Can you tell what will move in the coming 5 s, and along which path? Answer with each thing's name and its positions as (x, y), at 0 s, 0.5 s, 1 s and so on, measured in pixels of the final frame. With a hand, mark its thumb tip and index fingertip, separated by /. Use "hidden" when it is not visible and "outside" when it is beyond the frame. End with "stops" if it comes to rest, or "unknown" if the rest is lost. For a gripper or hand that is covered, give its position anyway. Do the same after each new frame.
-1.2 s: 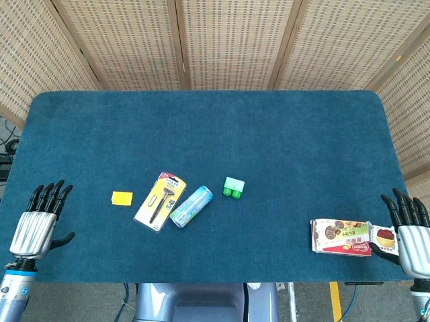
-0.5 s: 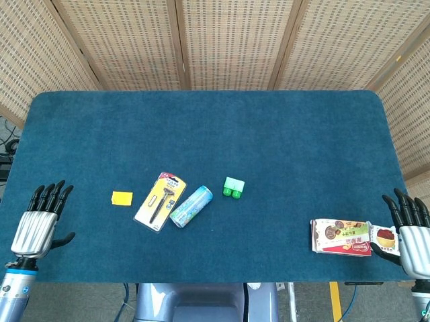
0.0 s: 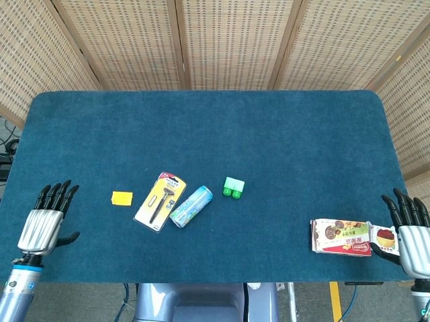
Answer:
left hand: (79, 233)/(78, 186) (95, 216)/(99, 174) (111, 208)/(118, 170) (112, 207)/(120, 170) (107, 208)/(117, 171) (111, 206)/(120, 171) (114, 205)/(124, 171) (116, 201)/(125, 168) (118, 195)/(126, 164) (116, 195)/(122, 163) (112, 202)/(116, 186)

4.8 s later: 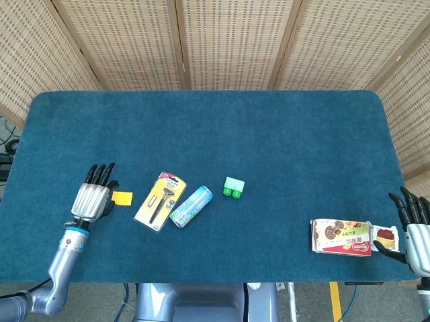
left hand: (114, 202)/(118, 184) (108, 203)/(112, 190) (110, 204)/(114, 193) (111, 204)/(115, 193) (111, 204)/(115, 194) (113, 205)/(117, 194) (116, 203)/(120, 195) (115, 203)/(120, 195) (114, 203)/(118, 194) (115, 202)/(118, 193) (118, 199)/(122, 190)
right hand: (374, 241)/(390, 194) (374, 241)/(390, 193) (375, 240)/(391, 193) (376, 240)/(393, 193) (376, 240)/(394, 193) (378, 240)/(396, 193) stops

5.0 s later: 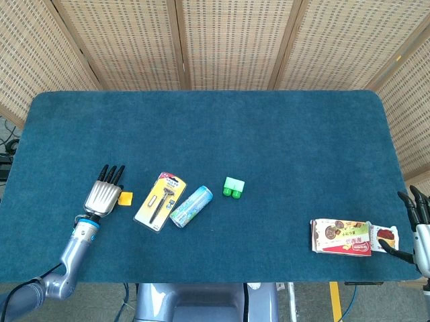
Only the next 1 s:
left hand: (118, 199)/(122, 190) (128, 196)/(132, 188) (139, 195)/(143, 185)

